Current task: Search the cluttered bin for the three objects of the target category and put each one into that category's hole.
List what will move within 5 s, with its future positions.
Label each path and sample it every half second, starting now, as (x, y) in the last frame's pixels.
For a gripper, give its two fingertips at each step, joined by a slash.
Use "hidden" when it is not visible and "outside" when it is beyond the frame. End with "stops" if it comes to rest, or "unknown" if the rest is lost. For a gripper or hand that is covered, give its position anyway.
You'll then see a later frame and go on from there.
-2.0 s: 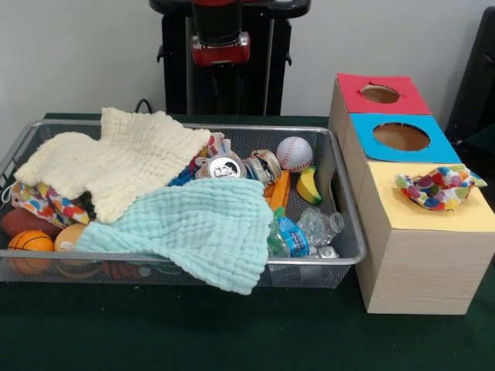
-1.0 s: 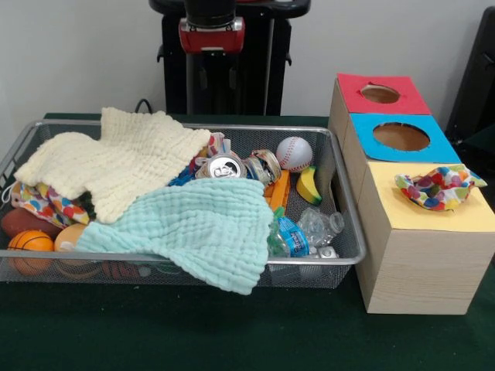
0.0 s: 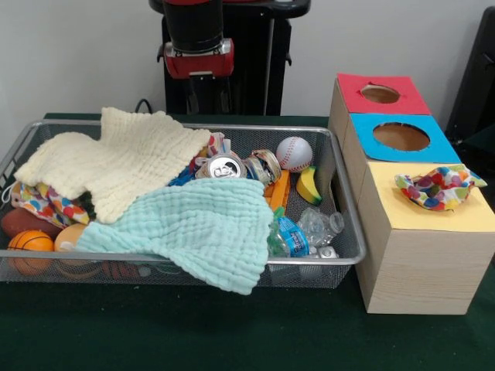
gripper: (220, 111)/(196, 113) (220, 111)/(196, 113) (225, 118)/(200, 121) (237, 132)/(213, 136) (241, 134)/(218, 139) (236, 133)/(213, 137) (219, 126)/(195, 129) (222, 126)/(198, 129) (236, 128)/(212, 132) stops

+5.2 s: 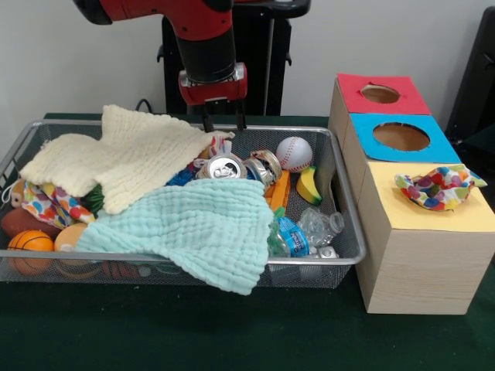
gripper: (236, 130)/(212, 134) (235, 131)/(211, 134) (234, 131)/(210, 135) (233, 135)/(209, 139) (230, 138)/(206, 141) (227, 138)/(203, 141) (226, 138)/(202, 140) (231, 137)/(207, 140) (229, 141)/(206, 143) (221, 148)/(198, 149) (221, 150)/(197, 152)

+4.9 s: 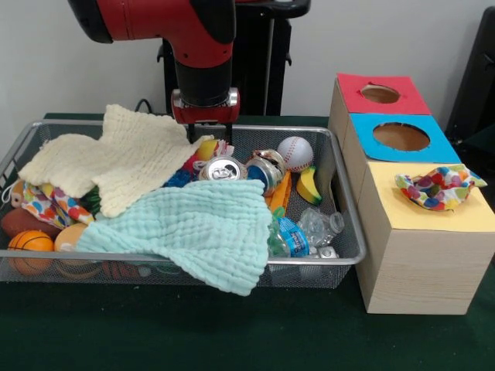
cream cloth: (117, 158) (117, 158) (117, 158) (117, 158) (116, 158) (114, 162) (110, 166) (109, 168) (109, 167) (109, 167) (118, 166)
gripper: (221, 150)/(197, 151) (216, 151)/(201, 151) (207, 150)/(207, 150) (206, 148)/(206, 148) (201, 123)/(201, 123) (189, 101)/(189, 101) (184, 103)/(184, 103) (171, 113)/(171, 113) (166, 119)/(166, 119) (168, 123)/(168, 123) (178, 124)/(151, 122)

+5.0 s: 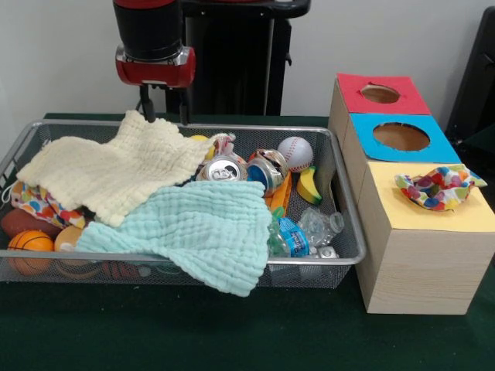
gripper: (178, 124)/(151, 122) (182, 126)/(156, 125) (216, 143)/(189, 144) (232, 144)/(206, 145) (223, 140)/(197, 142) (224, 138)/(199, 139) (239, 136)/(214, 138) (243, 137)/(218, 140) (242, 138)/(218, 140) (229, 131)/(204, 133) (229, 123)/(204, 124)

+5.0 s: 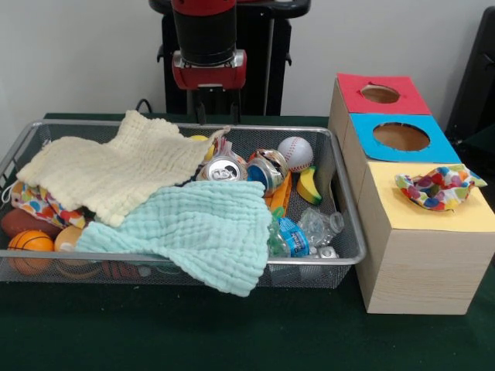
gripper: (228, 124)/(203, 125) (233, 124)/(207, 125) (237, 140)/(212, 141) (243, 150)/(218, 152) (244, 153)/(219, 155) (244, 154)/(219, 156) (244, 157)/(220, 159) (245, 159)/(220, 160) (244, 159)/(220, 160) (231, 159)/(227, 159) (228, 159)/(228, 159)

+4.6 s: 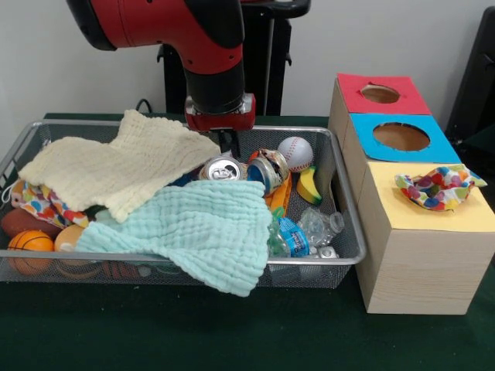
polka-dot cloth pouch: (227, 162) (227, 162) (220, 158) (222, 154) (229, 147) (250, 126) (288, 89) (319, 83) (334, 87) (350, 90) (363, 105)
crushed silver can with pull tab: (223, 172) (223, 172) (223, 173) (227, 176) (231, 178) stops
gripper: (229, 159)/(229, 159) (228, 159)/(228, 159) (210, 146)/(210, 146) (199, 133)/(199, 133) (211, 117)/(211, 117) (255, 73)/(255, 73) (295, 30)/(295, 30) (322, 20)/(322, 20) (334, 26)/(334, 26) (357, 26)/(357, 26) (374, 47)/(374, 47)

